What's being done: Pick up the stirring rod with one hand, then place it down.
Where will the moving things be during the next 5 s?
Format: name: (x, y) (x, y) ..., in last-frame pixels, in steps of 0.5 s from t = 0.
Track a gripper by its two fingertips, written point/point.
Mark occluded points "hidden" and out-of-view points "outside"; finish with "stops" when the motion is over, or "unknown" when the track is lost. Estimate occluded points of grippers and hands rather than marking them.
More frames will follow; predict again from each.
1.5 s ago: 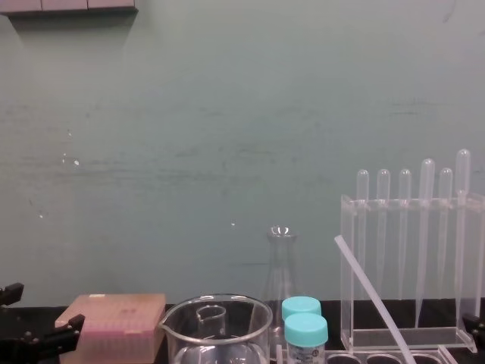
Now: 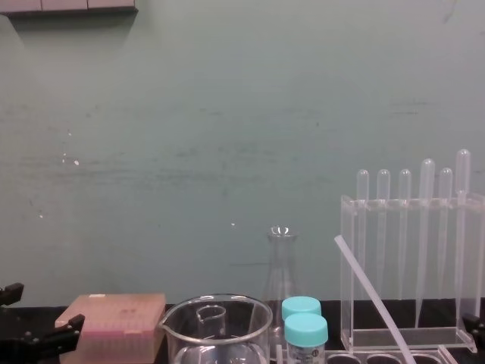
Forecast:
right black gripper: (465, 320)/(483, 284) (451, 277)/(483, 233) (437, 234)/(483, 183) (392, 229)/(456, 175) (350, 271)/(401, 226) (324, 291)/(369, 251) (319, 292)/(364, 253) (321, 292)/(364, 254) (328, 286)/(359, 259) (336, 280)/(354, 264) (344, 271)/(352, 264)

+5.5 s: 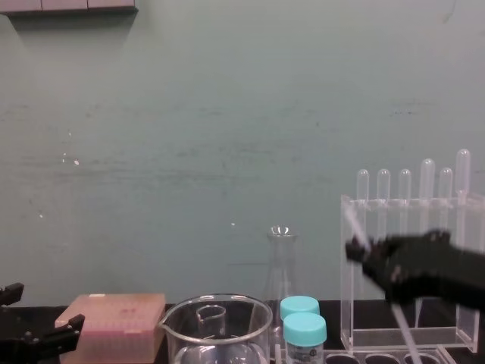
white plastic stirring rod: (394, 303) (421, 192) (445, 199) (444, 196) (444, 195) (443, 194) (443, 194) (443, 194) (443, 194) (443, 194) (441, 198)
right black gripper: (349, 251)/(358, 243) (391, 130)/(402, 125) (416, 137)/(428, 131) (414, 134)/(426, 129) (414, 133)/(425, 128) (413, 132)/(425, 127) (413, 132)/(425, 127) (413, 132)/(425, 127) (413, 132)/(425, 127) (413, 132)/(425, 127) (411, 136)/(422, 130)

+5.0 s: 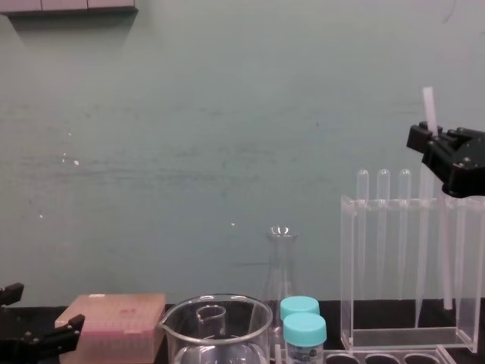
white plastic stirring rod: (441, 198) (420, 229) (405, 261) (393, 289) (395, 299) (396, 309) (390, 321) stops
right black gripper: (411, 136)/(422, 130) (386, 167)/(396, 161) (370, 200)/(379, 194) (356, 229)/(364, 223) (356, 239)/(364, 233) (355, 249)/(364, 243) (342, 255)/(367, 234) (333, 262)/(375, 228) (406, 189)/(462, 165) (455, 272)/(483, 243) (453, 267)/(483, 238)

